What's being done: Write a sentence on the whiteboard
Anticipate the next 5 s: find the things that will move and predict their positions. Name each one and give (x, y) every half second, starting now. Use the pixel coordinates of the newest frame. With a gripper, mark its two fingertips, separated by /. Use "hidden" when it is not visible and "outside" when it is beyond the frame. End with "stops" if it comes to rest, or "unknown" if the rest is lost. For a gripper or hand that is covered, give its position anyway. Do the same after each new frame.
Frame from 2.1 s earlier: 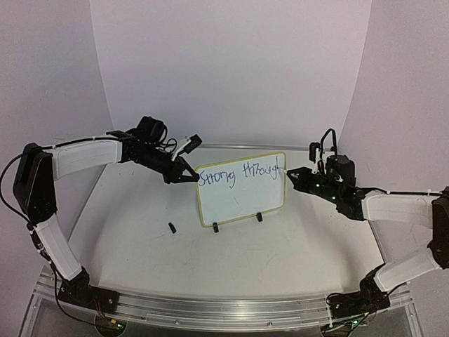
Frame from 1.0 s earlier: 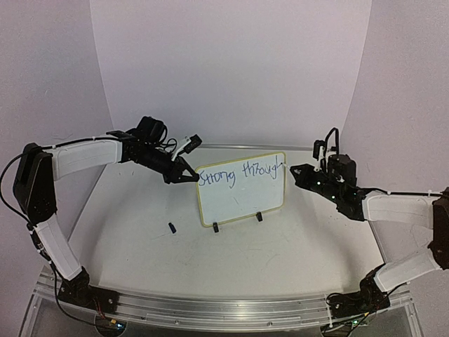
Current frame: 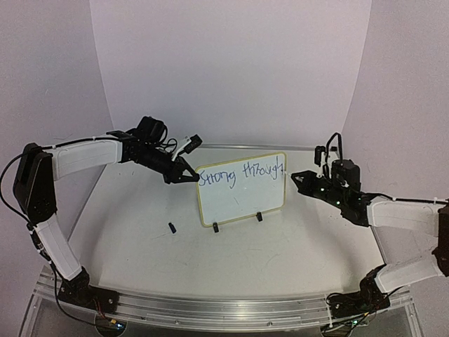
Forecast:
white marker: (294, 176) (256, 191) (224, 205) (223, 206) (222, 210) (222, 203) (223, 200) (225, 202) (225, 205) (227, 205) (229, 203)
right gripper: (291, 177)/(293, 173) (253, 192)/(254, 189) (220, 206)/(220, 204) (219, 206)/(220, 204) (218, 210)/(219, 208) (218, 204)/(219, 200) (219, 202)/(220, 198) (221, 204)/(222, 200) (221, 206)/(222, 203) (223, 206)/(224, 203) (226, 204)/(226, 201)

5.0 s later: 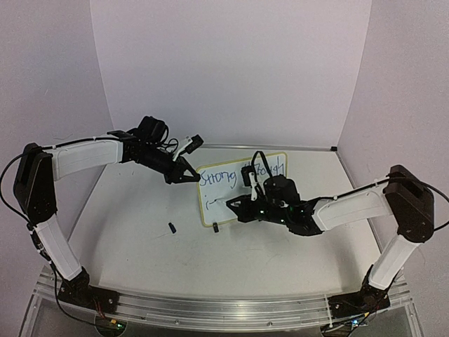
white marker: (229, 204) (227, 199) (227, 199) (227, 210) (231, 209) (240, 198) (242, 203) (242, 205) (241, 206) (244, 200) (244, 205)
right gripper: (226, 204)/(227, 201) (224, 200)/(224, 197) (223, 199)/(224, 196) (224, 211)/(224, 208) (228, 209)/(229, 206) (236, 199)/(237, 196) (239, 204)/(240, 201) (239, 205)/(240, 202) (238, 207)/(239, 204) (240, 201)/(242, 198) (240, 205)/(241, 202)

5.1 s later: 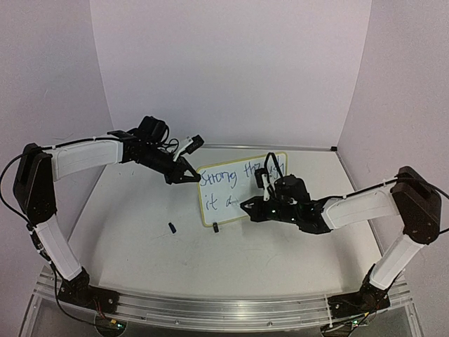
white marker: (243, 206) (248, 194) (246, 198) (246, 205) (249, 197) (249, 200) (250, 206) (255, 205) (255, 206) (255, 206) (266, 193)
right gripper: (240, 206)/(241, 204) (246, 194)/(246, 192) (243, 199)/(244, 196) (243, 206)/(244, 203) (246, 198)/(247, 195) (246, 201)/(247, 198) (247, 207)/(248, 204) (253, 206)/(254, 203) (253, 207)/(254, 204) (253, 207)/(254, 204) (264, 193)/(264, 190)

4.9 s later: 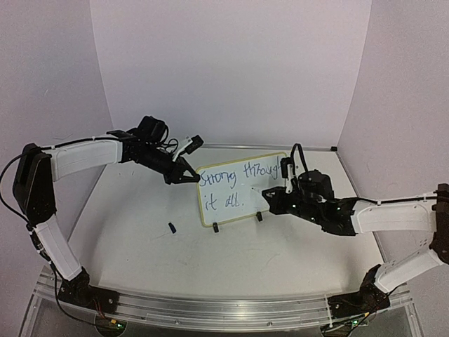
yellow-framed whiteboard: (242, 189) (232, 190) stops
white marker: (265, 194) (279, 185) (287, 183) (287, 187) (283, 194) (284, 194) (285, 196) (285, 197) (284, 199) (283, 202) (282, 203)
blue marker cap: (172, 227) (172, 227) (172, 227) (172, 227) (172, 227) (172, 228) (170, 229) (174, 240) (174, 256) (173, 260) (174, 260)
left gripper: (199, 180)/(199, 176) (189, 181)/(189, 177) (187, 191)/(187, 186) (176, 203)/(177, 198) (166, 211)/(171, 207) (162, 226)/(174, 222) (165, 227)/(173, 225) (173, 237)/(179, 236) (173, 255)/(179, 253) (172, 262)/(178, 260) (173, 263)/(178, 260)
right gripper: (262, 194)/(262, 191) (276, 185)/(278, 182) (284, 183)/(285, 180) (285, 188)/(286, 184) (281, 194)/(281, 191) (281, 195)/(282, 192) (283, 198)/(284, 194) (283, 198)/(284, 195) (282, 200)/(283, 196) (280, 203)/(281, 199) (279, 204)/(281, 200)

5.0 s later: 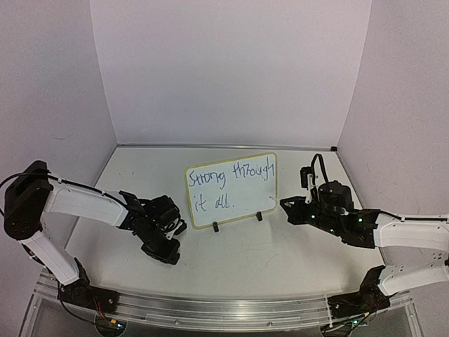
white marker: (282, 202) (283, 207) (261, 214) (254, 223) (246, 228) (241, 231) (236, 236) (231, 244) stops
blue marker cap: (174, 260) (178, 260) (199, 232) (210, 238) (213, 242) (214, 244) (213, 247) (212, 253) (214, 253) stops
left gripper: (173, 263)/(178, 260) (177, 265)/(181, 259) (196, 239)/(198, 234) (206, 244)/(208, 239) (209, 248)/(211, 244) (210, 249)/(212, 245) (209, 253)/(211, 249) (208, 259)/(210, 255) (210, 259)/(212, 255) stops
right gripper: (279, 204)/(281, 200) (280, 209)/(281, 205) (259, 216)/(258, 213) (252, 225)/(251, 221) (244, 229)/(242, 226) (238, 234)/(237, 230) (233, 238)/(231, 235) (227, 246)/(226, 243) stops

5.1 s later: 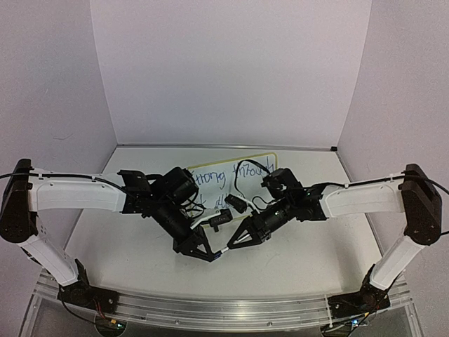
white marker: (232, 244) (233, 241) (236, 234) (237, 234) (235, 237) (233, 241) (232, 241) (192, 242) (163, 221) (167, 214) (172, 213)
blue marker cap: (216, 256) (217, 252) (218, 244) (219, 243) (218, 246) (216, 251) (211, 254) (179, 255) (160, 234) (165, 225) (171, 224)
left gripper: (212, 261)/(214, 257) (212, 260)/(212, 251) (211, 256)/(208, 236) (218, 255)/(214, 239) (219, 257)/(216, 245) (216, 263)/(214, 251) (212, 265)/(210, 254) (182, 264)/(179, 255) (162, 242)/(160, 234) (164, 233)/(168, 227) (170, 230)/(174, 224)
right gripper: (229, 249)/(227, 245) (231, 245)/(229, 241) (235, 236)/(233, 233) (236, 235)/(234, 232) (234, 238)/(232, 235) (231, 243)/(230, 239) (235, 242)/(233, 238) (269, 202)/(268, 198) (297, 188)/(297, 184) (307, 190)/(307, 186) (309, 189)/(309, 185)

